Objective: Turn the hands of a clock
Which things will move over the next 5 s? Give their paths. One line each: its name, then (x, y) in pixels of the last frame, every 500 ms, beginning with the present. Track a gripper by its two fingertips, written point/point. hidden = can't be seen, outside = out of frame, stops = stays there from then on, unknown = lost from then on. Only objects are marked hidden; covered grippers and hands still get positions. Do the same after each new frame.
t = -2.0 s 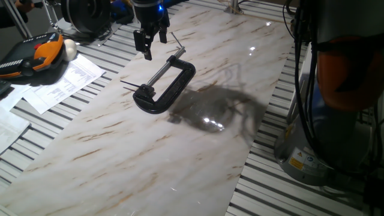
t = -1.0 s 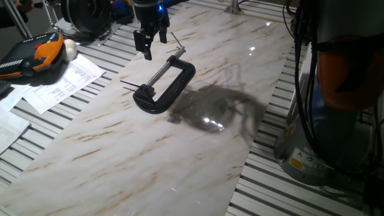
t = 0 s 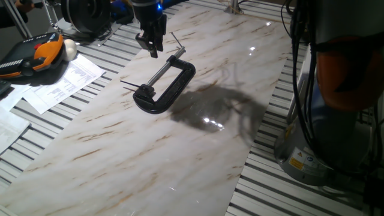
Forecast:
gripper: (154, 56)/(160, 49) (156, 53)/(157, 53) (154, 56)/(154, 56) (152, 62)/(152, 62) (150, 66)/(150, 66) (147, 68)/(147, 68) (144, 70)/(144, 70) stops

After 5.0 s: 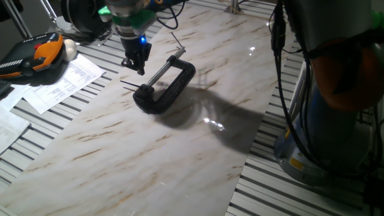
gripper: (140, 73)/(140, 73) (135, 79)/(135, 79) (133, 84)/(133, 84) (131, 86)/(131, 86) (131, 86)/(131, 86) (131, 86)/(131, 86) (131, 86)/(131, 86) (129, 87)/(129, 87) (128, 87)/(128, 87) stops

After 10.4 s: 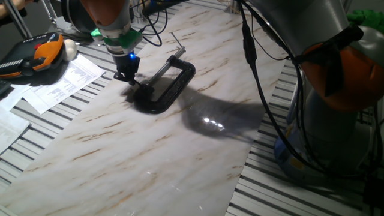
thin black clock hand: (138, 83) (140, 83) (141, 83) (143, 82) (144, 82) (145, 82) (146, 82) (147, 82) stops
gripper: (130, 83)/(130, 83) (132, 81)/(132, 81) (134, 80)/(134, 80) (136, 79)/(136, 79) (137, 78)/(137, 78) (139, 78)/(139, 78) (141, 77)/(141, 77) (142, 77)/(142, 77) (143, 78)/(143, 78) (145, 77)/(145, 77) (146, 78)/(146, 78)

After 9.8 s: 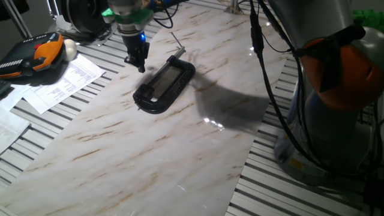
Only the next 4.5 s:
gripper: (141, 70)/(141, 70) (139, 70)/(139, 70) (139, 70)/(139, 70) (140, 67)/(140, 67) (139, 66)/(139, 66) (139, 67)/(139, 67) (139, 67)/(139, 67) (144, 62)/(144, 62) stops

